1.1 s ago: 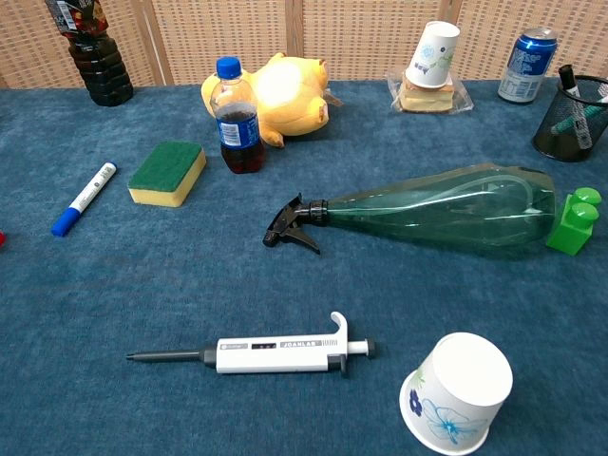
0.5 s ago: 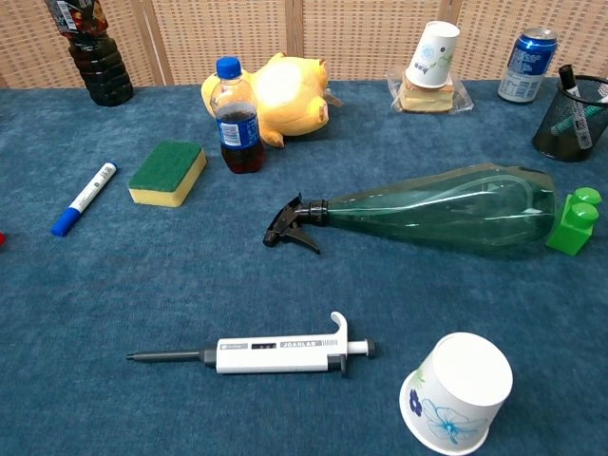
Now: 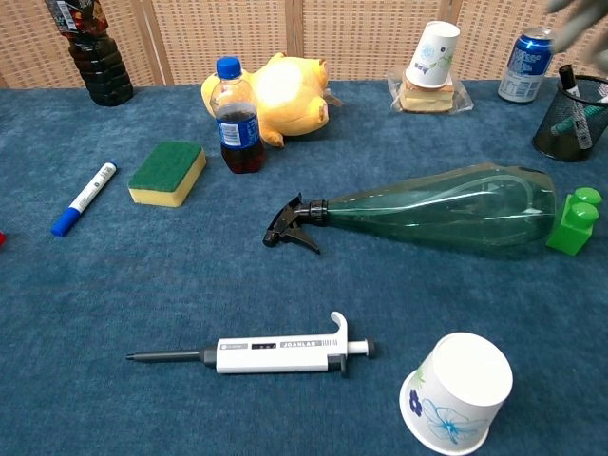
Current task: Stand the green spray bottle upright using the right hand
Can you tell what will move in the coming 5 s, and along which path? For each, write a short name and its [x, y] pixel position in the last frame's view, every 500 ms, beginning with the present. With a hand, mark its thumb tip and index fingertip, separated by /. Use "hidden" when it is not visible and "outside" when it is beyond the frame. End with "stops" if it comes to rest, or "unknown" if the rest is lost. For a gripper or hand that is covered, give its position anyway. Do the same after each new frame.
green spray bottle: [433, 208] [433, 208] [433, 208] [433, 208] [433, 208] [438, 204] [409, 142] [432, 69] [440, 72] [434, 85] [443, 98]
right robot hand: [593, 63]/[548, 9] [427, 137]/[391, 66] [367, 201]/[332, 125] [363, 229]/[321, 152] [386, 236]/[344, 172] [387, 233]/[364, 189] [359, 145]/[352, 92] [404, 7]/[427, 0] [444, 6]/[462, 1] [427, 36]/[454, 5] [435, 60]/[468, 12]

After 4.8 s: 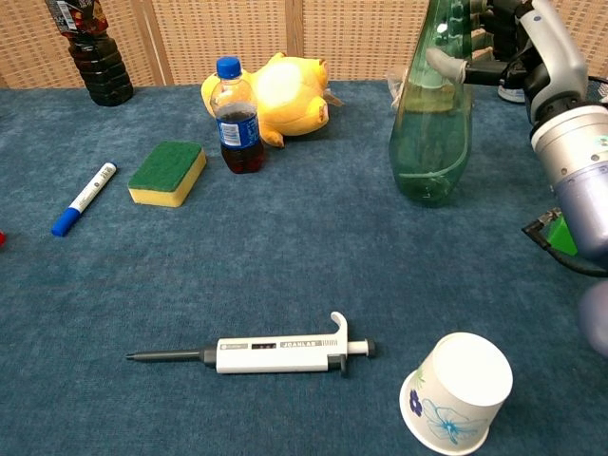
green spray bottle: [438, 95] [451, 102] [451, 102] [445, 102] [444, 102] [447, 102] [457, 103] stops
right robot hand: [427, 54]/[460, 8] [446, 69]/[480, 19] [446, 74]/[480, 20] [436, 83]/[465, 27] [432, 87]/[462, 31] [433, 92]/[462, 31] [441, 58]/[451, 22] [453, 34]/[453, 18] [477, 26]/[485, 5] [539, 57]/[548, 20] [576, 76]/[586, 28]

